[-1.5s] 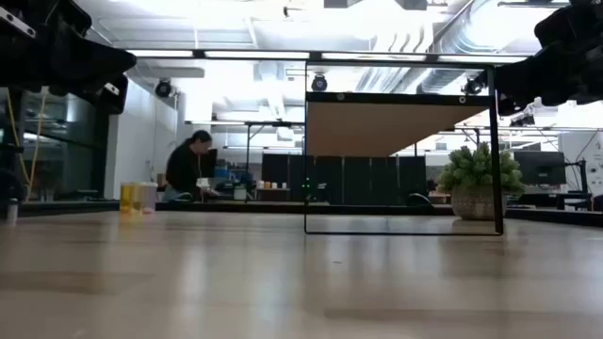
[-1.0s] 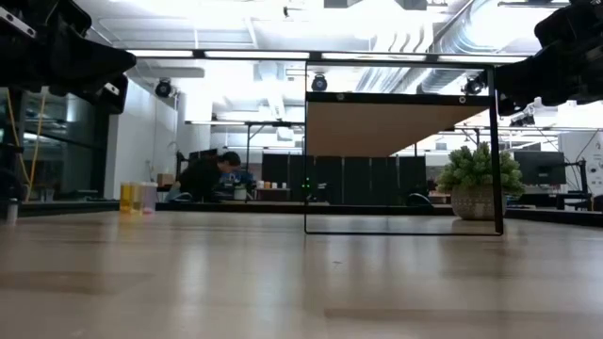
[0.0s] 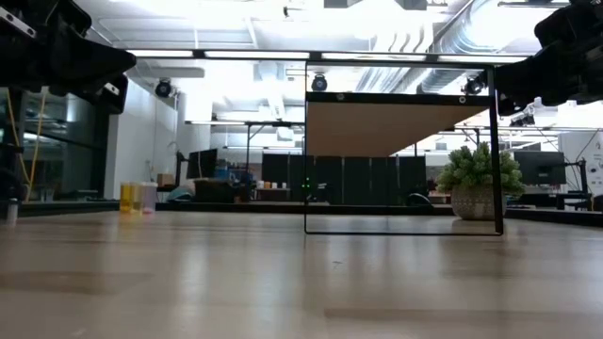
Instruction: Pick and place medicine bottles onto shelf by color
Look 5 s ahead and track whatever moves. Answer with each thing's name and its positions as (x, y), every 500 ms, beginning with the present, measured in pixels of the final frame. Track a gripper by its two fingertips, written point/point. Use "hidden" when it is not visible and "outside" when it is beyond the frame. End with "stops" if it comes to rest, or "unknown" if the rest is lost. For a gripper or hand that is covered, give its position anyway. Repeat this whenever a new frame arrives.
robot's left gripper: (134, 60)/(134, 60) (134, 60)/(134, 60) (134, 60)/(134, 60) (134, 60)/(134, 60) (134, 60)/(134, 60) (133, 19)/(133, 19) (167, 29)/(166, 19) (176, 106)/(192, 99) (136, 155)/(158, 158) (130, 181)/(151, 186) (135, 181)/(155, 186)

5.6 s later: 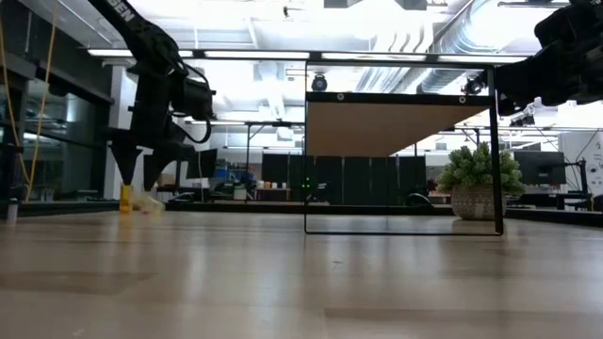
pale yellow medicine bottle: (148, 203) (156, 208) (156, 208) (156, 208) (156, 208) (156, 205) (173, 179) (231, 97) hidden hidden hidden
robot's left gripper: (129, 185)/(147, 191) (137, 187)/(155, 189) (157, 180)/(164, 184) (156, 198)/(152, 204) (154, 207)/(148, 213) (153, 209)/(151, 212) (167, 192)/(166, 193) (241, 107)/(245, 103) outside outside outside
robot's right gripper: (477, 79)/(477, 79) (477, 79)/(477, 79) (477, 79)/(477, 79) (477, 80)/(477, 80) (477, 80)/(477, 80) (477, 79)/(477, 79) (477, 79)/(477, 79) (476, 80)/(476, 80) (479, 30)/(479, 30) outside outside/(382, 4)

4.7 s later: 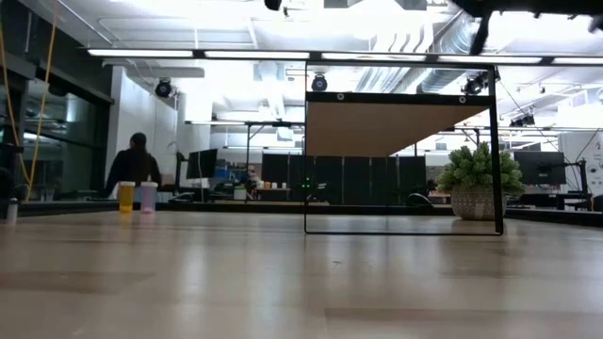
robot's left gripper: outside outside outside outside outside outside outside outside outside outside (331, 19)/(333, 1)
robot's right gripper: outside outside outside outside outside outside outside outside outside (355, 35)/(355, 42) (349, 31)/(348, 39)

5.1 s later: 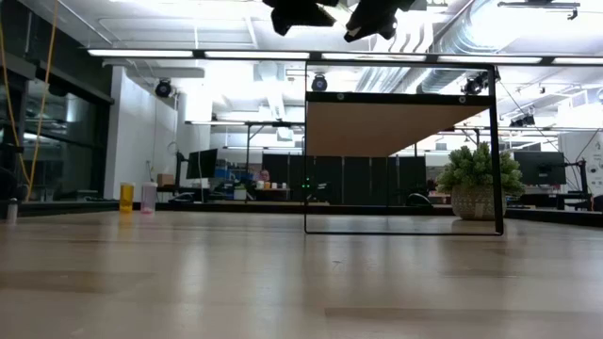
pale yellow medicine bottle: (339, 13) (341, 9) (341, 8) (338, 17) (334, 15) (331, 10) (328, 6) stops
robot's left gripper: (335, 22)/(337, 4) (340, 11)/outside (341, 8)/outside (338, 13)/outside (332, 18)/(333, 5) (324, 18)/outside (327, 17)/outside (328, 14)/outside (329, 12)/outside (332, 4)/outside (331, 4)/outside
robot's right gripper: (349, 31)/(349, 39) (353, 34)/(352, 42) (353, 33)/(352, 42) (352, 33)/(351, 41) (352, 32)/(351, 40) (347, 28)/(346, 36) (340, 21)/(339, 29) (337, 18)/(337, 26) stops

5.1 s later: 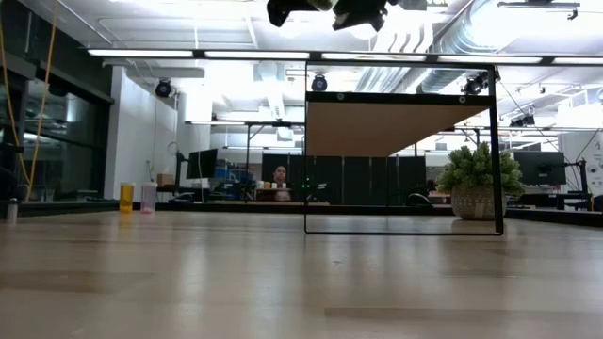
robot's left gripper: (331, 5)/outside (322, 14)/(323, 7) outside outside outside outside outside outside outside outside outside
robot's right gripper: (336, 16)/(335, 29) (357, 10)/(358, 23) (404, 32)/(404, 47) outside/(391, 20) outside outside outside outside outside outside outside

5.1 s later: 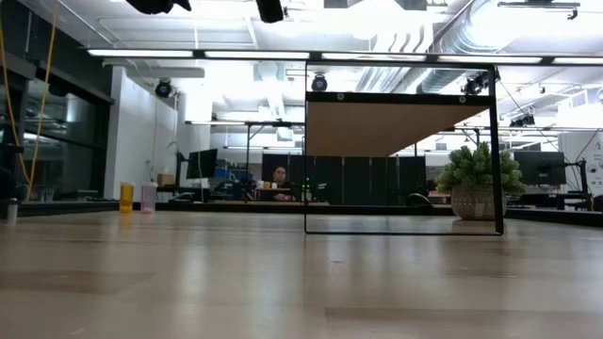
robot's right gripper: outside outside (373, 45)/(377, 47) (376, 121)/(382, 121) (379, 126)/(385, 126) (378, 126)/(385, 127) (379, 126)/(387, 127) (376, 126)/(388, 127) (386, 107)/(398, 108) (416, 61)/(426, 74) outside

